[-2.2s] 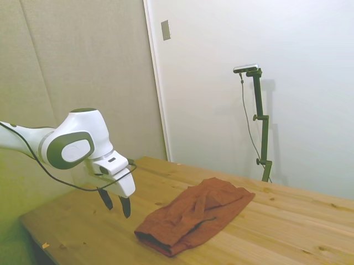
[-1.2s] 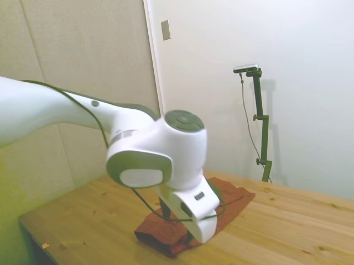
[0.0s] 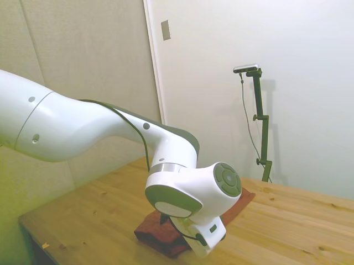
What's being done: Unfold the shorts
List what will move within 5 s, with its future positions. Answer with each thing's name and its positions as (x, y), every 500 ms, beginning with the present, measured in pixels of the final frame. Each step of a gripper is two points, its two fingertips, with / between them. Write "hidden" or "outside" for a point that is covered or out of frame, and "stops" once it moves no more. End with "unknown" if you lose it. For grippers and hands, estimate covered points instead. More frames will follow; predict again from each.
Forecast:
rust-brown shorts: (194, 216) (194, 216) (193, 216) (190, 215) (187, 213) (186, 213) (184, 213) (186, 214) stops
robot gripper: (161, 224)/(180, 245) (166, 231)/(176, 242) (164, 224)/(169, 230) (149, 204)/(153, 208) (136, 189)/(141, 193) (131, 187)/(138, 191) (126, 184)/(136, 189) (151, 181)/(166, 190) (202, 184)/(219, 196) (214, 185)/(230, 196) (215, 184)/(229, 193)

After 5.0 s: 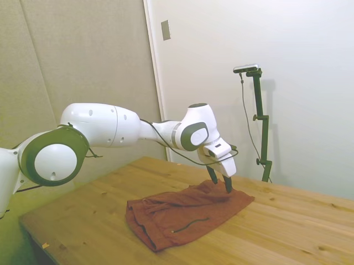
robot gripper: (215, 184)/(229, 193) (212, 188)/(226, 197) (213, 193)/(227, 203) (216, 194)/(230, 205) (215, 195)/(231, 208) (214, 196)/(230, 211) (215, 197)/(228, 209) (218, 200)/(225, 207) (219, 196)/(222, 199) (208, 174)/(210, 175) (193, 161)/(195, 163)

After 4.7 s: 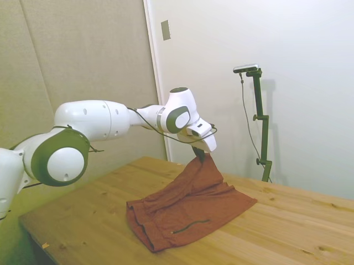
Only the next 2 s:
robot gripper: (200, 161)/(203, 163) (188, 162)/(190, 163) (181, 161)/(184, 163) (177, 158)/(184, 159) (165, 158)/(178, 161)

